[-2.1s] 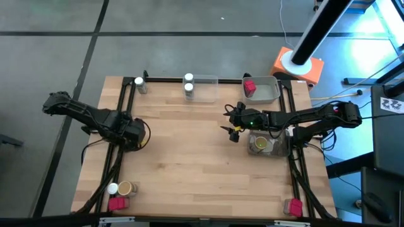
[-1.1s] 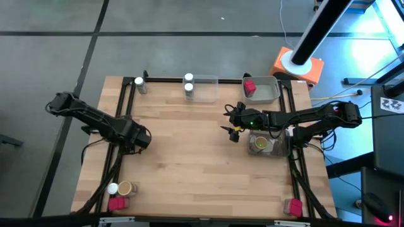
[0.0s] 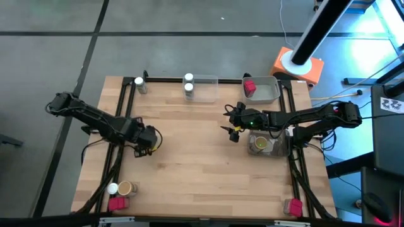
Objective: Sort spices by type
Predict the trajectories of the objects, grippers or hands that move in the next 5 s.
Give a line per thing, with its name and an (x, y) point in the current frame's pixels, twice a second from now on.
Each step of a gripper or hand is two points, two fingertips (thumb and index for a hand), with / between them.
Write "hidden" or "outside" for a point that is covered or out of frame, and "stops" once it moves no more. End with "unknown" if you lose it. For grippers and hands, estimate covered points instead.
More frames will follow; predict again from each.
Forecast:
spice jar with tan lid: hidden hidden (187, 133) (206, 127) (230, 125) (223, 129) (216, 135) stops
robot's left gripper: (144, 133)/(146, 144) (164, 131)/(167, 141) (184, 126)/(187, 137) (205, 120)/(207, 131) (227, 116)/(229, 128) (221, 125)/(222, 136) (215, 129)/(215, 139) (217, 130)/(217, 143) (209, 125)/(209, 140) (199, 128)/(201, 142) (205, 126)/(207, 140)
robot's right gripper: (221, 126)/(224, 115) (222, 128)/(225, 116) (235, 117)/(240, 105) (238, 117)/(243, 105) (243, 110)/(249, 98) (239, 122)/(242, 109) (232, 128)/(235, 115) (232, 127)/(235, 115) (232, 127)/(235, 114) (218, 140)/(220, 124) (213, 144)/(214, 129)

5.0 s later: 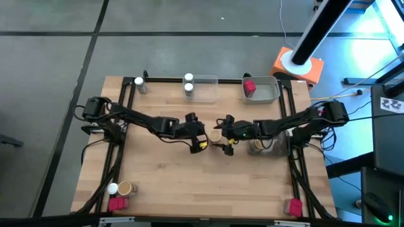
spice jar with tan lid: (215, 137) (215, 137) (218, 135) (239, 125) (258, 122) (259, 125) (259, 129) (258, 132) (258, 134) (258, 134) hidden
robot's left gripper: (205, 126)/(207, 140) (206, 124)/(208, 138) (203, 127)/(205, 142) (201, 127)/(204, 141) (201, 127)/(203, 141) (201, 127)/(203, 141) (201, 127)/(203, 141) (201, 127)/(203, 141) (201, 127)/(203, 141) (201, 128)/(203, 142) (194, 120)/(199, 134)
robot's right gripper: (213, 144)/(214, 129) (211, 143)/(212, 130) (214, 139)/(215, 128) (235, 128)/(238, 117) (254, 125)/(257, 115) (257, 128)/(261, 118) (255, 129)/(259, 120) (250, 132)/(254, 123) (249, 134)/(256, 122) (246, 127)/(253, 113) (229, 129)/(234, 114)

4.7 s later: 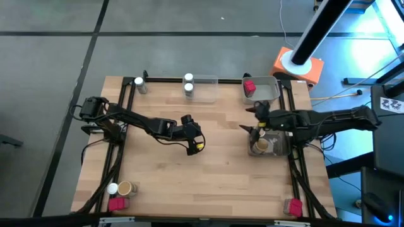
spice shaker with white cap: (141, 85) (141, 85) hidden hidden (141, 85) (141, 85) (146, 87) (149, 89) (154, 88) (167, 87) (183, 84)
robot's left gripper: (201, 128)/(203, 141) (182, 106)/(190, 119) (154, 80)/(167, 87) (140, 73)/(152, 80) (137, 75)/(149, 81) (136, 77)/(148, 83) (141, 83)/(152, 90) (146, 85)/(155, 90) (152, 86)/(158, 90) (170, 82)/(175, 87) (189, 82)/(193, 88)
robot's right gripper: (240, 125)/(246, 111) (224, 132)/(229, 116) (219, 135)/(223, 120) stops

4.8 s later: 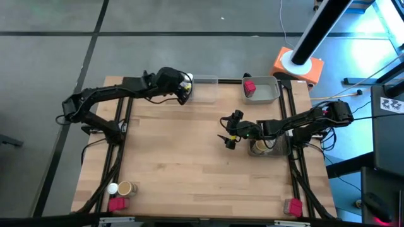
spice shaker with white cap: (178, 85) (191, 83) (203, 79) (202, 83) (201, 84) (201, 84) (201, 84) (200, 84) (199, 84) stops
human hand: outside outside (177, 224)/(175, 216) (180, 215)/(174, 209) (180, 212)/(174, 206) (180, 211)/(172, 205) (179, 212)/(172, 206) (178, 212)/(171, 207) outside outside outside
robot's left gripper: (183, 82)/(188, 88) (196, 78)/(200, 84) (202, 72)/(207, 78) (200, 78)/(204, 83) (199, 80)/(203, 86) (198, 78)/(204, 85) (195, 80)/(201, 88) (197, 81)/(201, 87) (194, 80)/(198, 84) stops

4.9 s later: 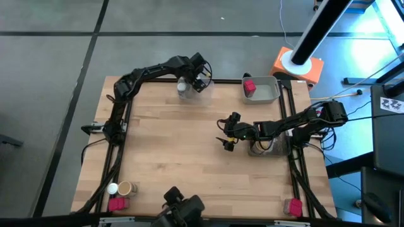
robot's left gripper: (192, 79)/(198, 85) (189, 85)/(194, 94) (178, 124)/(181, 135) (160, 160)/(163, 173) (146, 173)/(150, 185) (121, 184)/(124, 196) (114, 186)/(115, 199) (116, 184)/(116, 197) (114, 182)/(114, 194) (115, 180)/(115, 191) (115, 180)/(115, 188)

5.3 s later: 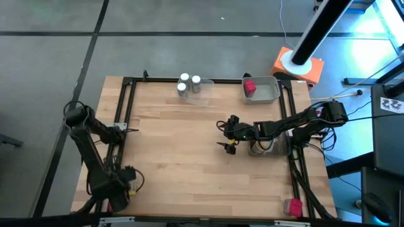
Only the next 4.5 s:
spice shaker with white cap: hidden hidden (169, 140) (187, 114) (196, 95) stops
robot's left gripper: (117, 172)/(118, 181) (130, 157)/(135, 164) (162, 136)/(166, 143) (185, 108)/(189, 115) (190, 93)/(194, 100) (188, 89)/(192, 94) (186, 93)/(191, 99) (185, 93)/(191, 99) (186, 87)/(192, 94) (186, 110)/(191, 119)

